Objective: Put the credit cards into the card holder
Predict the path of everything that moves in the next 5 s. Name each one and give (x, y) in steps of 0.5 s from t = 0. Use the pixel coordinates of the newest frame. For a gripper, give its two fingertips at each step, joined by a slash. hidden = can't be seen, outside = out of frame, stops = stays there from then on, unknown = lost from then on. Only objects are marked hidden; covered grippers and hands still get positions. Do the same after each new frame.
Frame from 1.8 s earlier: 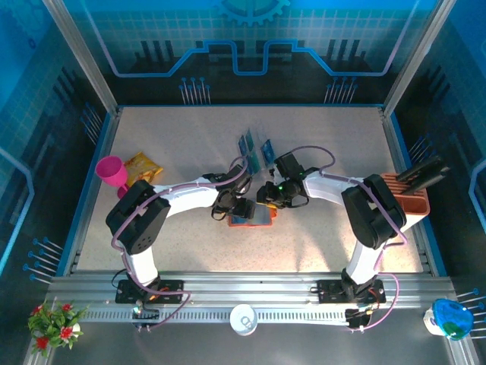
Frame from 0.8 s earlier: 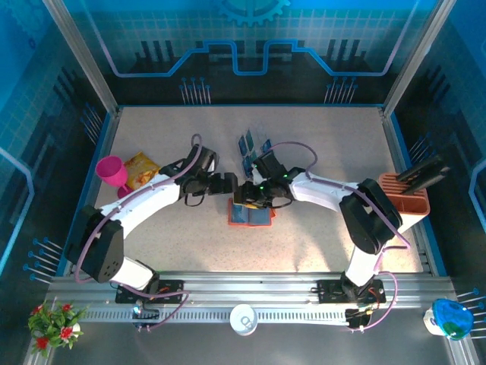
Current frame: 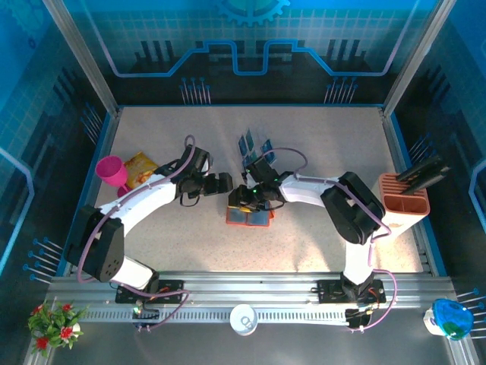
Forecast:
robot's left gripper: (205, 190)/(229, 186) (207, 193)/(230, 189) (212, 202)/(236, 199) (213, 203)/(236, 202) stops
robot's right gripper: (230, 205)/(240, 208) (239, 199)/(246, 202) (250, 148)/(258, 149) (251, 158)/(258, 157) (254, 160)/(261, 158) (255, 163)/(260, 162) (255, 163)/(256, 163) stops

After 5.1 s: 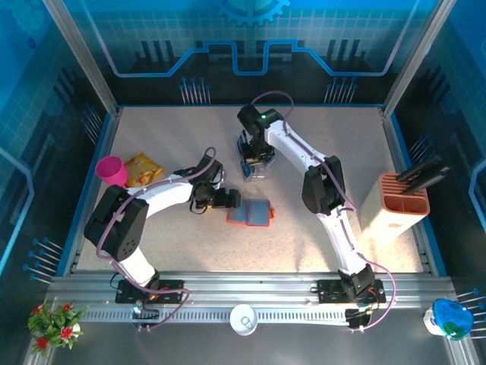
green credit card: hidden hidden (256, 172) (257, 201) (252, 196) (253, 200) (252, 203) (248, 205) (246, 207) (245, 208) (242, 210)
robot's left gripper: (213, 205)/(236, 204) (213, 203)/(236, 203) (212, 200)/(236, 201) (210, 203)/(234, 206) (207, 206)/(231, 209) (206, 207)/(230, 211) (206, 208)/(230, 212) (205, 208)/(230, 212) (205, 208)/(229, 212) (198, 216)/(223, 219) (198, 216)/(223, 219)
robot's right gripper: (253, 164)/(253, 164) (251, 157)/(252, 157) (260, 174)/(260, 174) (261, 205)/(261, 206) (255, 200)/(256, 200) (256, 203)/(256, 203) (256, 207)/(256, 207) (253, 210)/(253, 210) (251, 211)/(251, 211) (250, 211)/(251, 211) (246, 215)/(246, 215)

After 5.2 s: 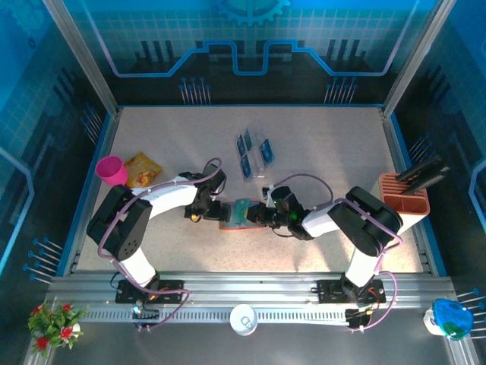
green credit card: (241, 211) (243, 214) (241, 214) (238, 214) (234, 215) (230, 215) (226, 216) stops
robot's left gripper: (198, 216)/(223, 219) (198, 216)/(223, 220) (198, 216)/(223, 220) (198, 216)/(223, 219) (196, 209)/(222, 207) (193, 214)/(218, 212) (193, 214)/(218, 212) (193, 213)/(219, 211) (185, 208)/(211, 204) (186, 216)/(212, 212) (186, 216)/(212, 212)
robot's right gripper: (246, 215)/(246, 215) (248, 217)/(248, 217) (246, 219)/(246, 219) (238, 217)/(243, 219) (243, 210)/(245, 211) (241, 213)/(242, 213) (233, 217)/(233, 217) (233, 215)/(233, 215) (236, 210)/(236, 210) (232, 212)/(232, 212) (231, 216)/(232, 216)

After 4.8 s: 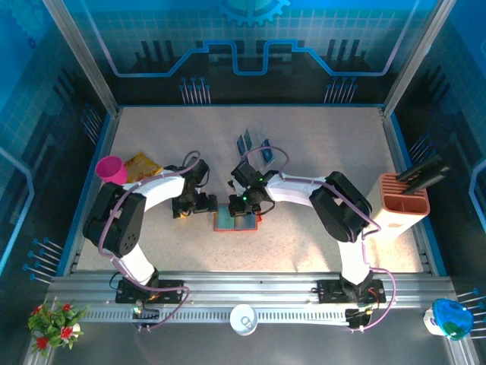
robot's left gripper: (186, 216)/(212, 212) (186, 216)/(211, 213) (186, 215)/(212, 212) (194, 196)/(220, 192) (197, 189)/(223, 184) (202, 187)/(227, 183) (214, 190)/(239, 187) (223, 194)/(248, 193) (219, 205)/(244, 205) (218, 208)/(242, 209) (217, 208)/(240, 210)
robot's right gripper: (232, 215)/(233, 215) (228, 217)/(228, 217) (227, 213)/(229, 213) (247, 209)/(257, 209) (254, 219)/(262, 219) (264, 216)/(264, 216) (265, 207)/(272, 207) (259, 200)/(259, 200) (256, 207)/(256, 207) (250, 207)/(251, 207) (250, 206)/(253, 207)

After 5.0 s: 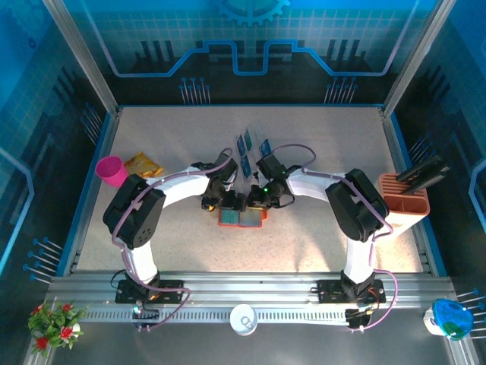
robot's left gripper: (217, 208)/(240, 210) (216, 208)/(239, 211) (215, 205)/(239, 208) (214, 206)/(238, 211) (214, 205)/(238, 211) (213, 206)/(237, 213) (213, 206)/(236, 213) (213, 206)/(237, 213) (210, 205)/(234, 211) (192, 186)/(218, 181) (187, 181)/(212, 174)
robot's right gripper: (250, 206)/(253, 207) (252, 205)/(256, 206) (255, 205)/(256, 205) (251, 207)/(251, 207) (250, 208)/(250, 208) (249, 208)/(250, 208) (249, 204)/(256, 205) (247, 206)/(253, 207) (245, 204)/(250, 206) (232, 203)/(239, 205) (218, 212)/(226, 213)

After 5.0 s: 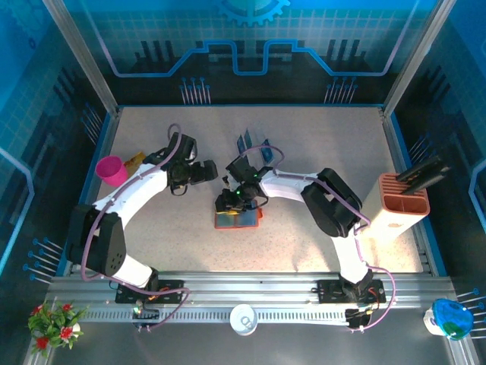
blue credit card: (246, 167) hidden (246, 167) (246, 167) (246, 167) (246, 167) (244, 167) (245, 167) (246, 166) (246, 162) (244, 176)
robot's left gripper: (187, 181)/(212, 174) (189, 181)/(213, 174) (194, 183)/(218, 177) (197, 192)/(221, 186) (197, 192)/(222, 187) (198, 192)/(222, 187) (198, 192)/(222, 188) (198, 194)/(222, 190) (201, 194)/(225, 191) (199, 186)/(225, 182) (196, 197)/(222, 194)
robot's right gripper: (218, 212)/(226, 213) (221, 206)/(228, 207) (241, 156)/(249, 157) (242, 161)/(249, 159) (246, 166)/(252, 165) (245, 168)/(251, 166) (246, 168)/(248, 168) (247, 167)/(247, 167) (247, 166)/(247, 166) (247, 161)/(247, 161) (253, 162)/(254, 162)

